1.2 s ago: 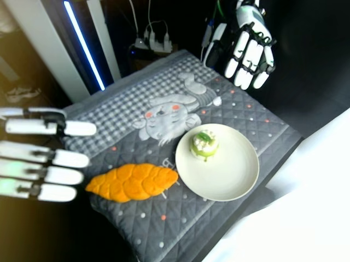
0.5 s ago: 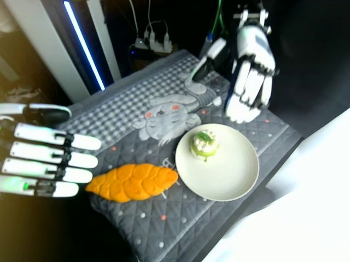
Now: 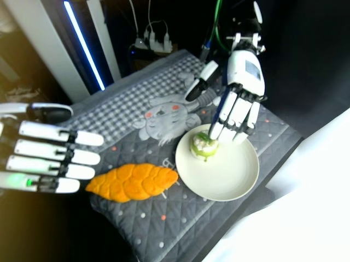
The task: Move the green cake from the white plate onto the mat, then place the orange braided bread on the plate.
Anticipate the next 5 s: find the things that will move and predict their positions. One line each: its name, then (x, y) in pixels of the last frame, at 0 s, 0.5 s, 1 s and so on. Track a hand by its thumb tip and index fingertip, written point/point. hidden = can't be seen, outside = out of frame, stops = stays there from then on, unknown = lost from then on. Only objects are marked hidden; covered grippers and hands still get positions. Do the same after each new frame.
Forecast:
green cake: (205, 145) (205, 145) (204, 141) (206, 135) (207, 126) (193, 102) (184, 87) hidden hidden hidden (170, 89)
left robot hand: (71, 113)/(102, 140) (72, 112)/(103, 137) (72, 111)/(104, 137) (72, 109)/(104, 135) (72, 108)/(105, 134) (73, 106)/(106, 133) (74, 104)/(107, 132) (75, 105)/(108, 133) (76, 105)/(108, 133) (77, 109)/(109, 136) (81, 121)/(114, 153)
right robot hand: (187, 99)/(212, 137) (181, 112)/(204, 153) (189, 123)/(200, 154) (193, 121)/(205, 143) (192, 112)/(208, 127) (181, 85)/(190, 95) (172, 70)/(176, 78) (165, 72)/(168, 83) (159, 73)/(160, 88) (156, 63)/(154, 95) (174, 56)/(196, 84)

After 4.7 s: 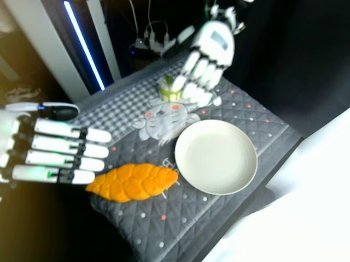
orange braided bread: (132, 182) (132, 182) (132, 182) (132, 182) (132, 182) (133, 180) (127, 170) (119, 154) (152, 138) (181, 134) (198, 149)
left robot hand: (78, 112)/(109, 137) (83, 127)/(117, 164) (93, 137)/(130, 181) (111, 142)/(149, 183) (121, 151)/(159, 186) (121, 166)/(156, 191) (112, 162)/(150, 182) (98, 152)/(142, 168) (133, 133)/(177, 149) (166, 129)/(209, 145) (185, 140)/(230, 156)
right robot hand: (164, 56)/(174, 90) (181, 55)/(211, 79) (192, 53)/(235, 69) (194, 51)/(238, 59) (194, 48)/(238, 54) (192, 46)/(234, 54) (194, 51)/(233, 57) (191, 48)/(231, 57) (188, 51)/(227, 62) (182, 53)/(219, 67) (174, 52)/(209, 69)

